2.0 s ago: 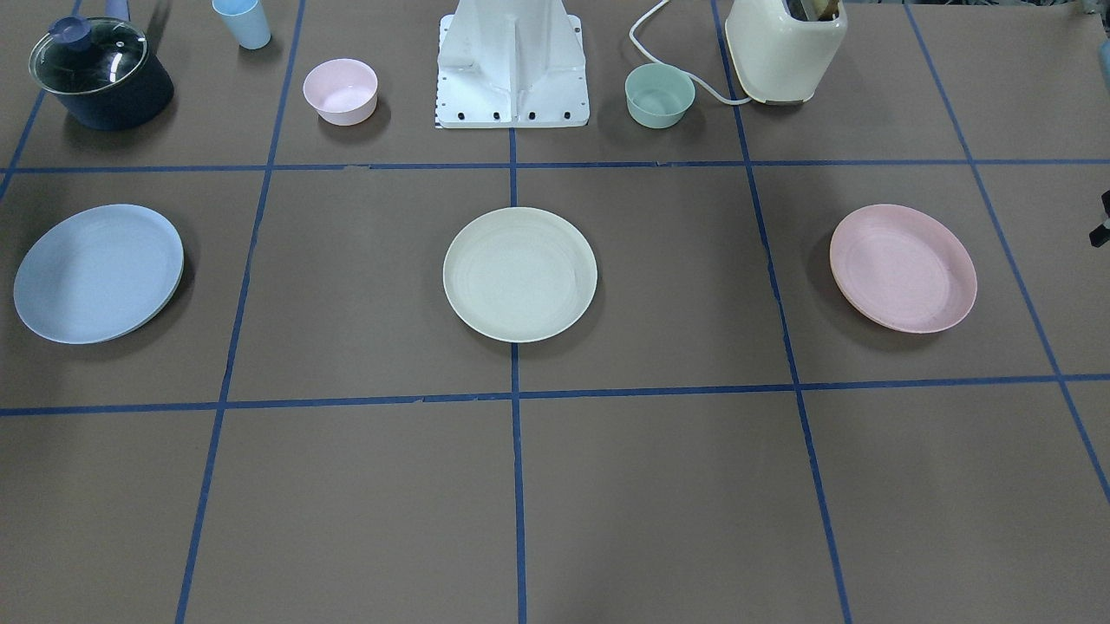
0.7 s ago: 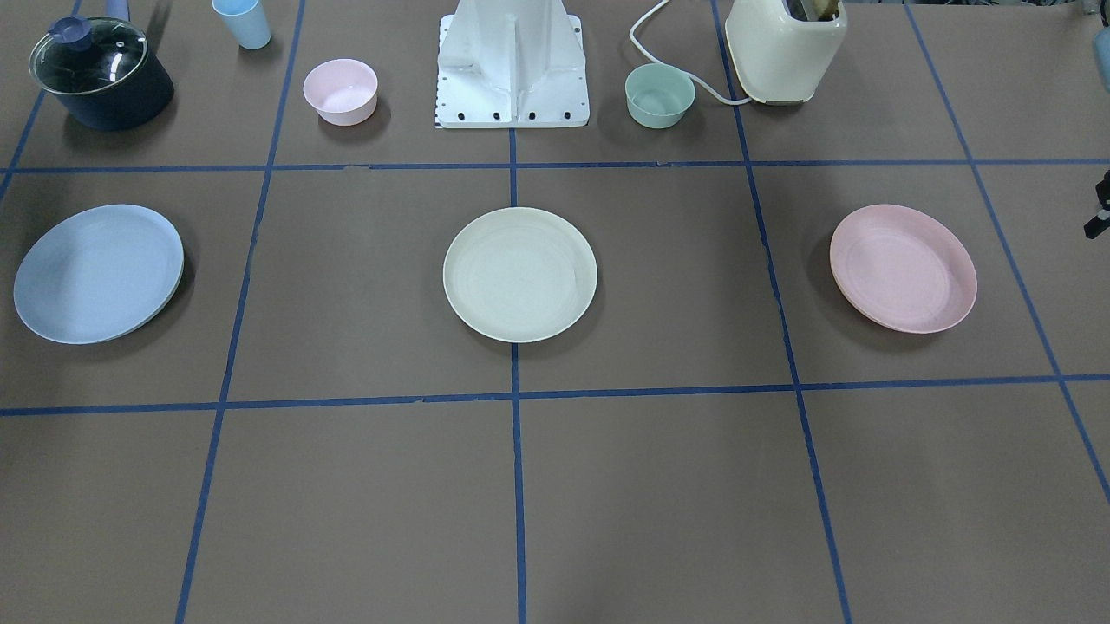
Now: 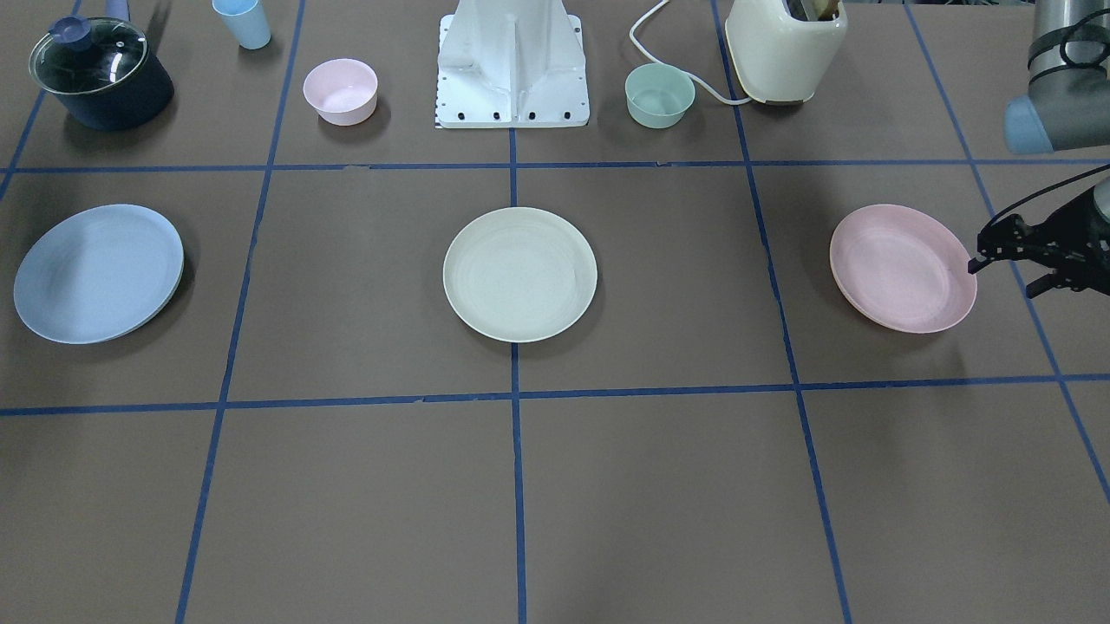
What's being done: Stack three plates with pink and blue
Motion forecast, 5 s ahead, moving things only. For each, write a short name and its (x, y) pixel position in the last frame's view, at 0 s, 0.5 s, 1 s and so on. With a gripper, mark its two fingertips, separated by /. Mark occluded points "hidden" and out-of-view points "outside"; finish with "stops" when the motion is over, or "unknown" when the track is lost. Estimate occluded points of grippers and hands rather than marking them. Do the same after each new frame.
pink plate: (902, 267) (902, 267) (901, 267) (863, 261) (786, 249) (600, 237) (547, 260) (520, 272) stops
robot's left gripper: (1026, 291)/(971, 269) (1011, 302)/(965, 284) (990, 299)/(955, 284) (946, 276)/(944, 275) (856, 256)/(854, 255) (659, 239)/(657, 238) (596, 246)/(592, 245) (608, 253)/(570, 241) (626, 255)/(575, 238) stops
robot's right gripper: outside outside outside outside outside outside outside outside (46, 302)/outside (50, 297)/outside (35, 296)/(26, 298)

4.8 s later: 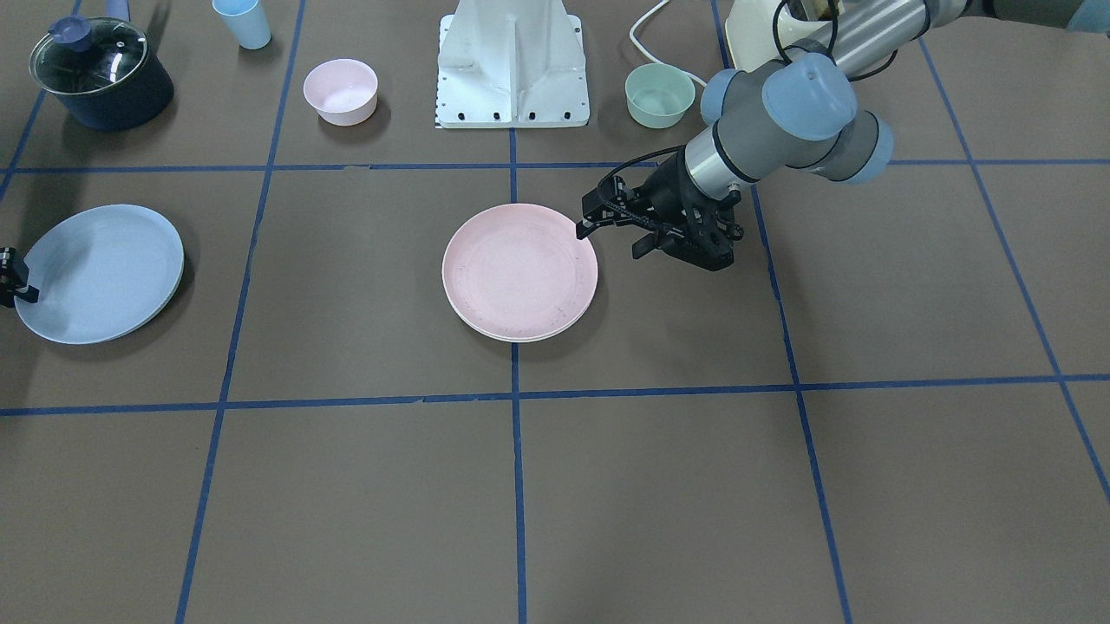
blue plate: (99, 272) (136, 272) (176, 272) (405, 267) (461, 257) (497, 247) (513, 250) (517, 261) stops
robot's left gripper: (630, 253)/(579, 234) (633, 249)/(581, 229) (663, 259)/(610, 236) (706, 275)/(652, 251) (710, 277)/(656, 252) (708, 275)/(654, 249) (708, 275)/(655, 249) (710, 276)/(657, 251) (764, 291)/(711, 265) (930, 319)/(871, 292) (1107, 335)/(1037, 314)
robot's right gripper: (38, 297)/(16, 302) (41, 285)/(38, 286) (102, 276)/(99, 276) (326, 271)/(324, 272) (431, 243)/(428, 243) (437, 241)/(435, 242) (448, 250)/(446, 250) (455, 257)/(435, 261) (356, 268)/(308, 271) (134, 330)/(70, 335) outside

